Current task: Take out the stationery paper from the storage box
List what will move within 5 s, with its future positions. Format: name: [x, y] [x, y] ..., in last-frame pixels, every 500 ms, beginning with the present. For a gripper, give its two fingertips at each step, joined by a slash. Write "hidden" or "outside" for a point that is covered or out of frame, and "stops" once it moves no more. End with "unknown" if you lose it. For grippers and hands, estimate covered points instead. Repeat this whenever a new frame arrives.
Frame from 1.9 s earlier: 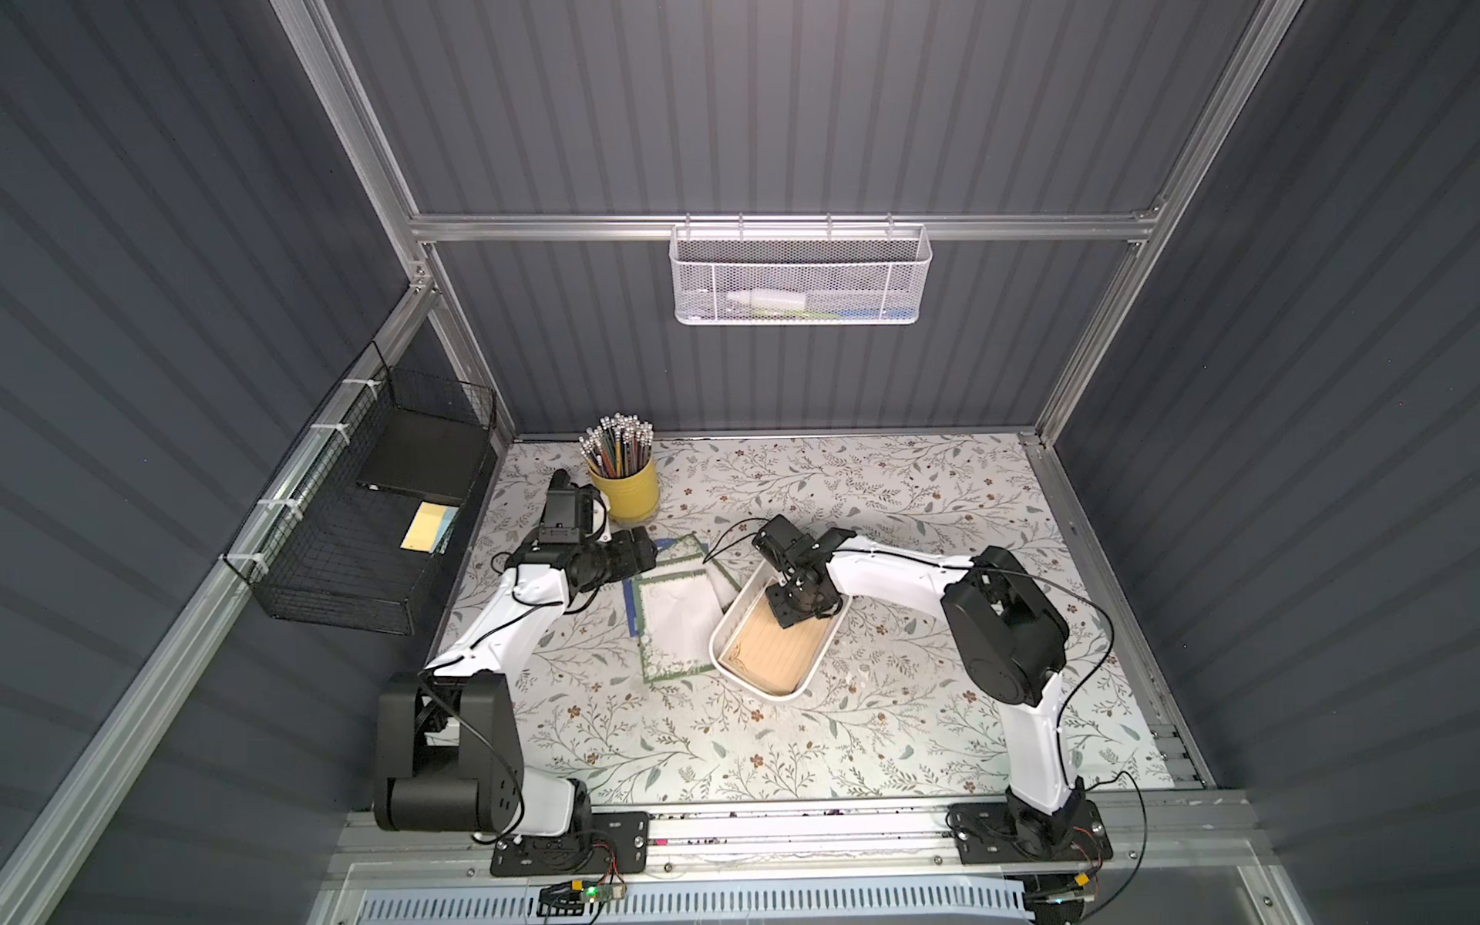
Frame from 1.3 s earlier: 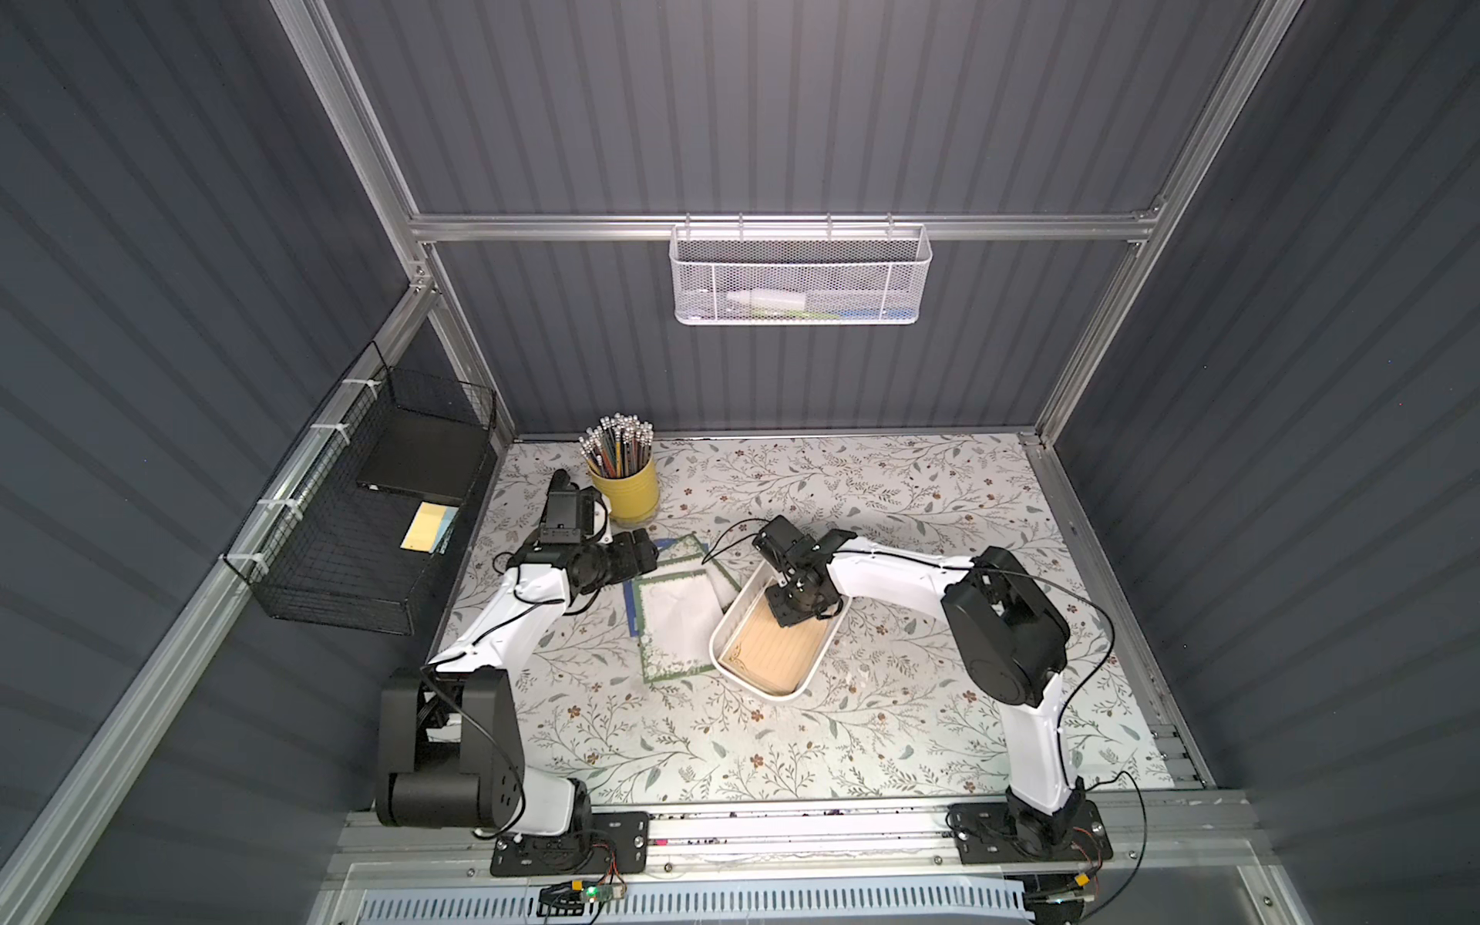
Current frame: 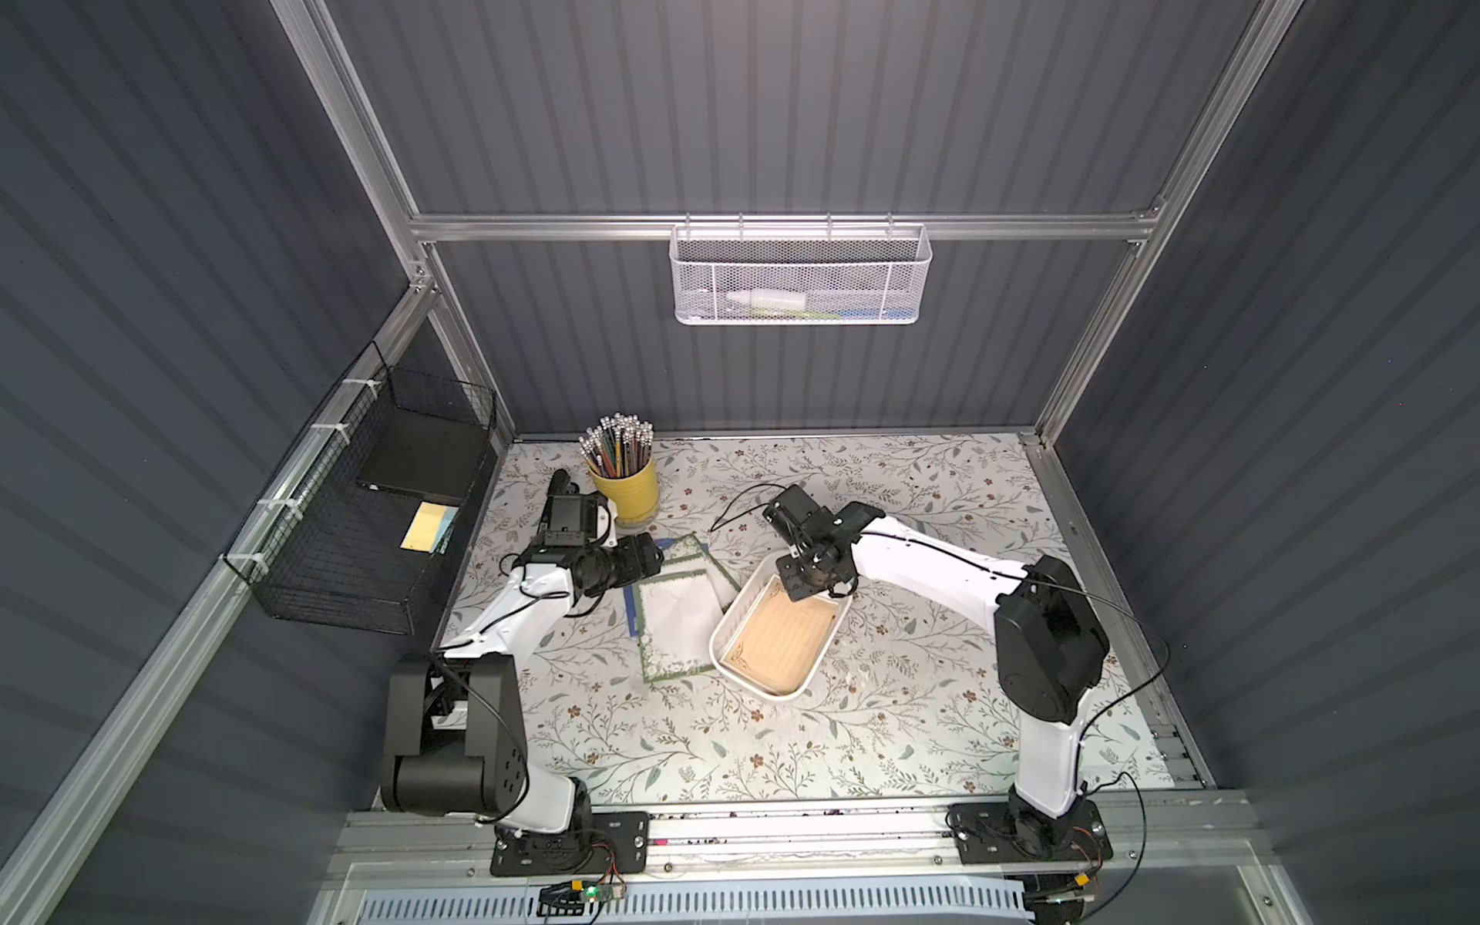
white storage box: [779, 627] [789, 610] [786, 603] [772, 601] [772, 601] [779, 600] [798, 597] stops
tan stationery paper: [779, 636] [791, 620] [789, 612] [777, 610] [777, 610] [783, 609] [800, 606] stops
robot's right gripper: [804, 579]/[805, 578] [817, 571]/[818, 571] [769, 543]/[770, 543] [738, 590]/[738, 590] [780, 620]/[781, 620] [825, 622]/[825, 622] [808, 598]/[837, 585] [779, 593]/[820, 576] [776, 593]/[824, 573] [771, 590]/[820, 574] [775, 592]/[815, 581]

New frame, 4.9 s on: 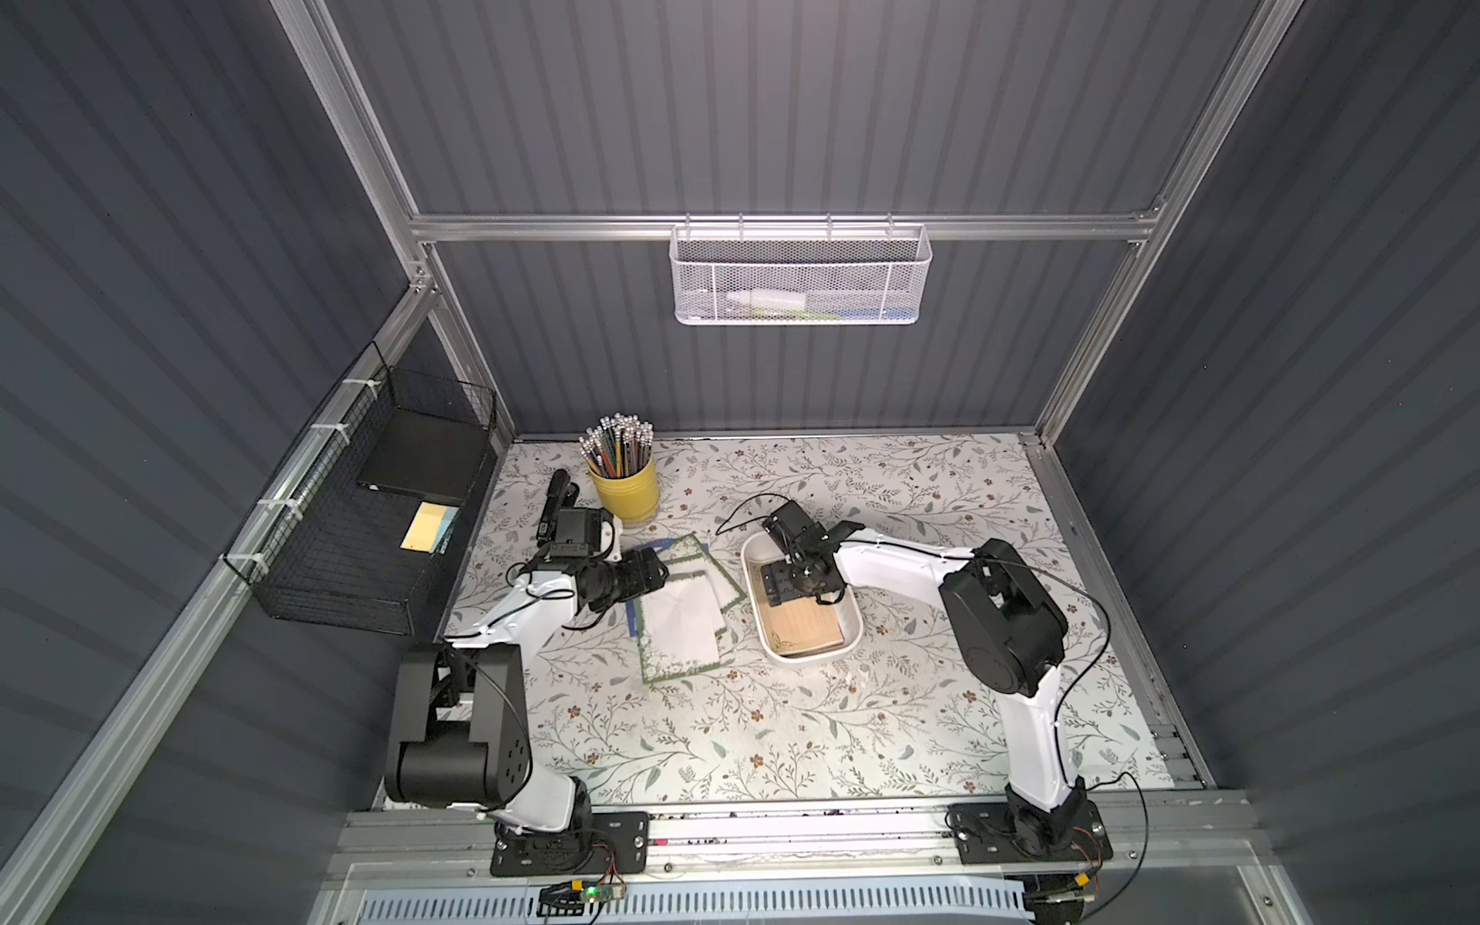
robot's right gripper: [772, 592]/[816, 581] [781, 592]/[814, 583] [794, 589]/[797, 588] [799, 590]/[800, 590] [802, 578]/[823, 571] [791, 584]/[840, 567] [785, 583]/[835, 572] [781, 582]/[823, 575] [791, 580]/[813, 576] [814, 580]/[834, 576] [813, 573]/[833, 569]

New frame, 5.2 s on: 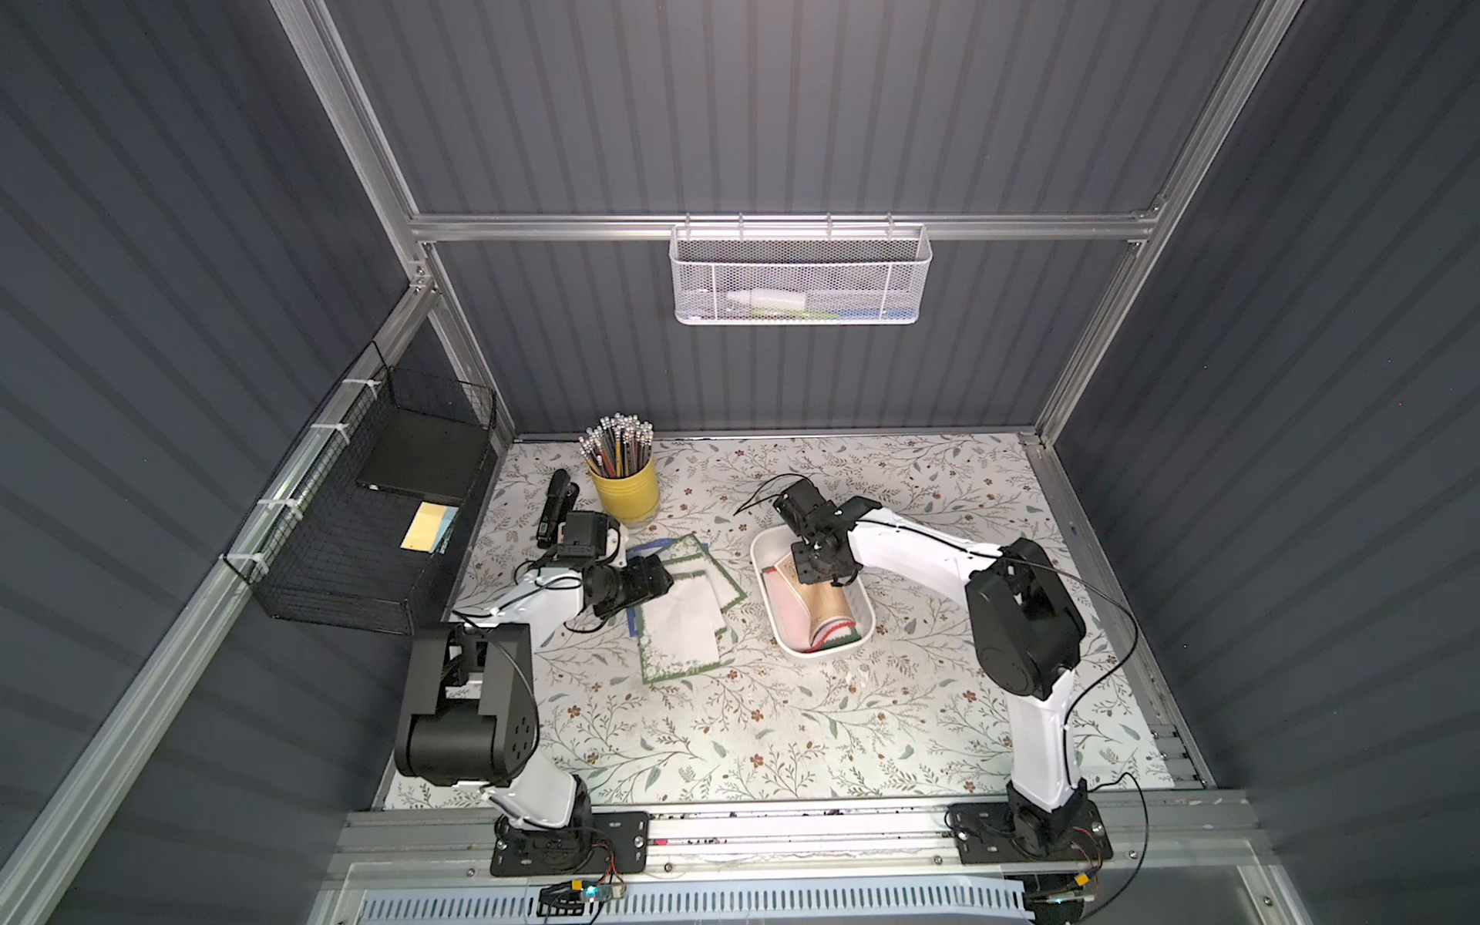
tan stationery paper: [816, 599] [818, 595] [825, 575] [824, 528] [809, 512] [805, 510] [799, 514] stops
blue-bordered stationery paper: [816, 604] [818, 597] hidden hidden [806, 520] [799, 519] [795, 521] [792, 523] stops
robot's left gripper: [635, 590]/[672, 575] [637, 590]/[674, 575] [646, 586]/[681, 571] [661, 534]/[693, 525] [683, 510]/[705, 509] [731, 505]/[744, 509] [746, 506]/[757, 508] [736, 494]/[752, 498] [701, 494]/[716, 493] [728, 498]/[741, 498] [750, 499]/[756, 499]
robot's right gripper: [814, 568]/[833, 564] [815, 570]/[830, 566] [823, 542]/[833, 541] [829, 508]/[840, 508] [804, 484]/[812, 485] [797, 484]/[802, 485] [795, 491]/[800, 491] [795, 494]/[800, 495] stops

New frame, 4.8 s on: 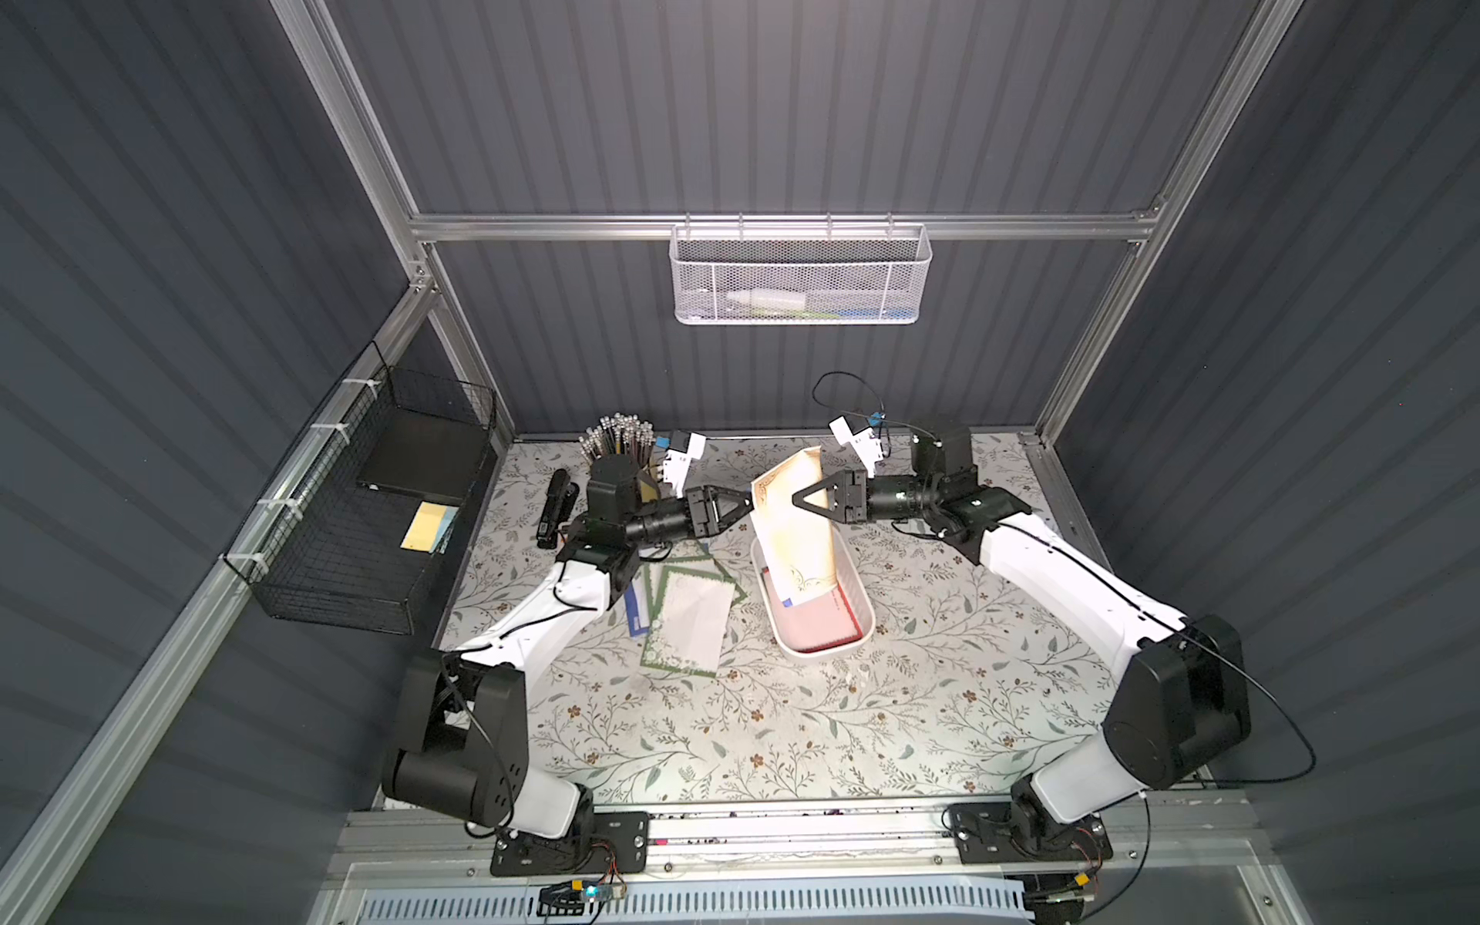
tan stationery paper: [793, 523] [791, 527] [794, 532] [798, 547] [800, 558] [800, 562] [800, 562] [800, 562] [800, 561] [798, 555] [794, 547]
blue-bordered stationery paper: [789, 530] [786, 536] [773, 540] [732, 545] [709, 570] [710, 611] [712, 628] stops
robot's left gripper: [746, 502]/[756, 501] [754, 498]/[754, 498] [742, 497]/[742, 497] [702, 497]/[702, 497] [693, 516]/[693, 516] [678, 560]/[678, 560] [626, 573]/[665, 561] [636, 492]/[675, 487] [680, 517]/[702, 515] [724, 535]/[742, 537] [737, 533]/[753, 533]
robot's right gripper: [794, 500]/[799, 501] [792, 506]/[797, 508] [793, 509]/[798, 510] [795, 516]/[802, 517] [798, 541]/[805, 543] [798, 540]/[805, 543] [798, 540]/[805, 543] [798, 540]/[806, 542] [797, 542]/[805, 544] [793, 535]/[801, 537] [790, 526]/[798, 528]

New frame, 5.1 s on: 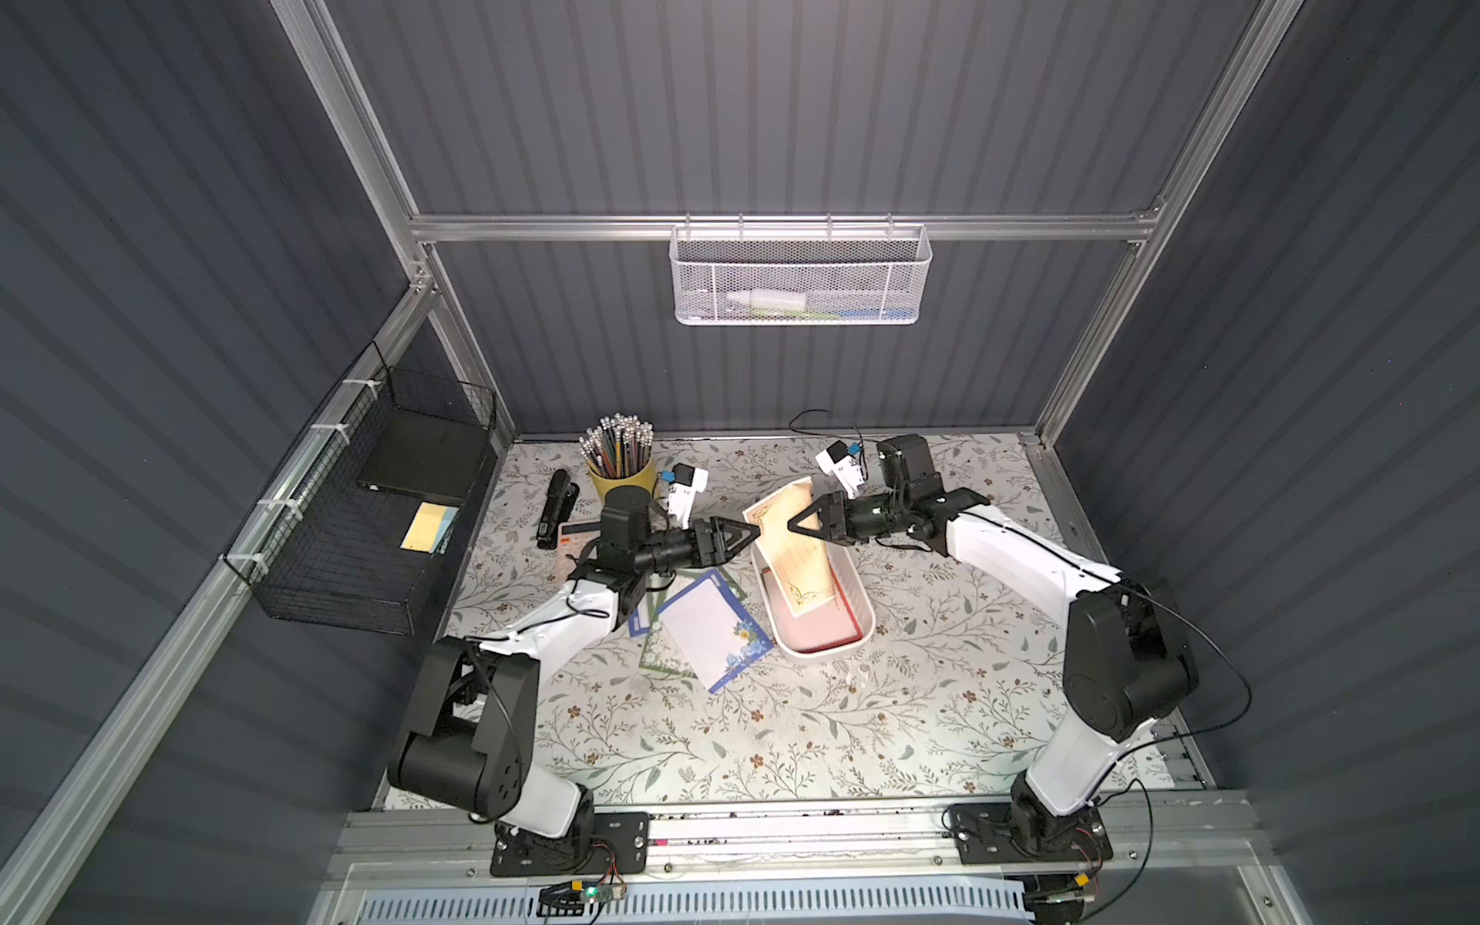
tan stationery paper: [793, 546] [793, 546] [789, 543] [762, 547] [731, 564] [725, 596] [719, 629] stops
robot's left gripper: [742, 531]/[759, 531] [776, 530]/[780, 530] [774, 522]/[774, 522] [743, 523]/[743, 523] [720, 544]/[720, 544] [700, 575]/[700, 575] [692, 599]/[692, 599] [663, 603]/[700, 597] [650, 585]/[697, 575] stops
robot's right gripper: [789, 526]/[797, 528] [787, 527]/[795, 530] [786, 525]/[800, 530] [796, 525]/[816, 530] [802, 533]/[824, 536] [797, 565]/[824, 563] [804, 575]/[844, 567] [801, 586]/[841, 577] [796, 591]/[835, 581] [797, 591]/[825, 584] [805, 588]/[807, 588]

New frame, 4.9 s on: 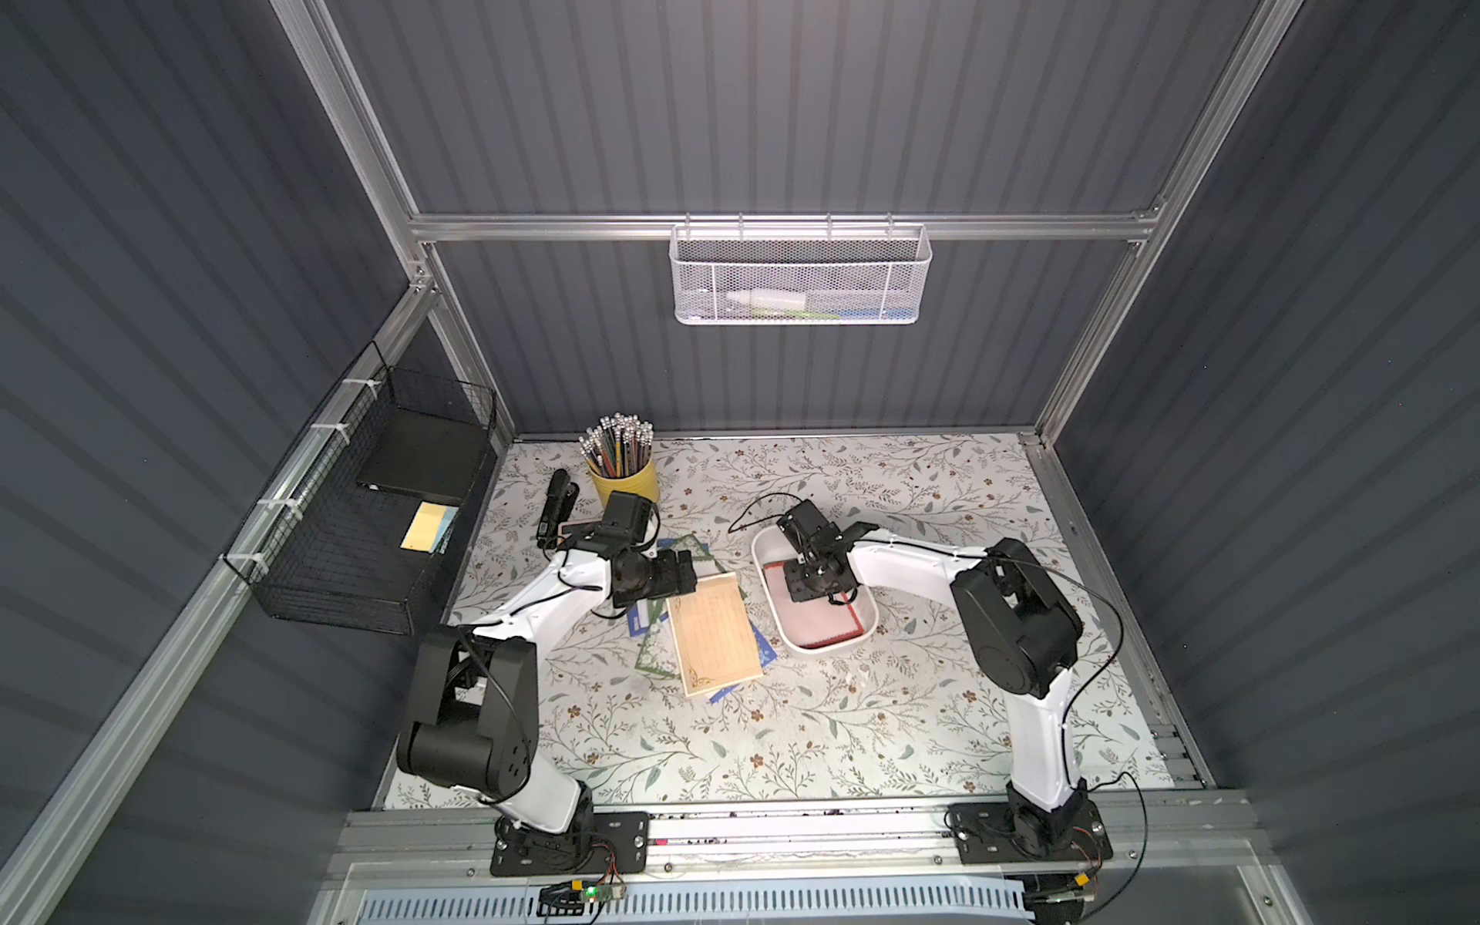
robot's right gripper: [801, 590]/[815, 587] [807, 585]/[809, 585] [804, 595]/[850, 582] [793, 591]/[832, 584] [795, 589]/[827, 583] [812, 589]/[841, 583] [824, 564]/[853, 561] [820, 590]/[852, 585] [820, 590]/[846, 586] [820, 589]/[829, 588] [823, 587]/[848, 582]

